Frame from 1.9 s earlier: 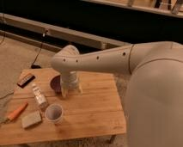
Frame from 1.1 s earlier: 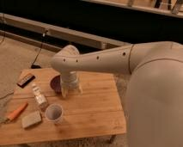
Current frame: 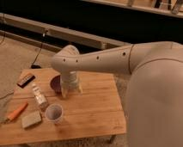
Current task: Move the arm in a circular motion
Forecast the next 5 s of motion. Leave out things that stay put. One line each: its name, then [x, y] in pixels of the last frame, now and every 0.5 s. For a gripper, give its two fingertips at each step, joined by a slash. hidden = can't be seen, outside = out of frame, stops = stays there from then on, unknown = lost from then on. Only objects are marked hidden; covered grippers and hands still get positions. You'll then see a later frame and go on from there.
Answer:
robot's right gripper: [65, 97]/[82, 95] [65, 97]/[82, 95] [65, 97]/[82, 95] [65, 97]/[82, 95] [65, 97]/[83, 95] [72, 103]/[90, 102] [94, 100]/[113, 102] [111, 86]/[128, 88] [102, 68]/[118, 68] [84, 61]/[98, 58] [61, 64]/[75, 59]

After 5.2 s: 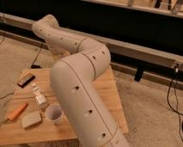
robot's right gripper: [54, 67]/[67, 60] [38, 81]/[51, 71] [36, 100]/[50, 88] [49, 112]/[65, 99] [71, 117]/[91, 108] [107, 112]/[129, 113] [135, 88]/[156, 93] [111, 63]/[128, 64] [89, 58]/[103, 54] [63, 62]/[76, 56] [38, 75]/[52, 65]

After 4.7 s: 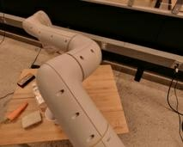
robot's right gripper: [52, 67]/[66, 59] [32, 82]/[45, 70] [30, 101]/[44, 85] [41, 119]/[57, 102] [60, 122]/[80, 110] [94, 111]/[116, 108] [122, 87]/[142, 88] [120, 63]/[138, 64] [103, 56]/[120, 55] [85, 56]/[101, 53] [62, 62]/[76, 55]

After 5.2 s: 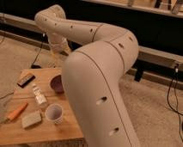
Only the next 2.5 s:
robot's right gripper: [54, 66]/[69, 58] [41, 80]/[55, 69] [42, 103]/[57, 88] [59, 115]/[77, 102] [90, 111]/[111, 104] [116, 92]/[136, 93]

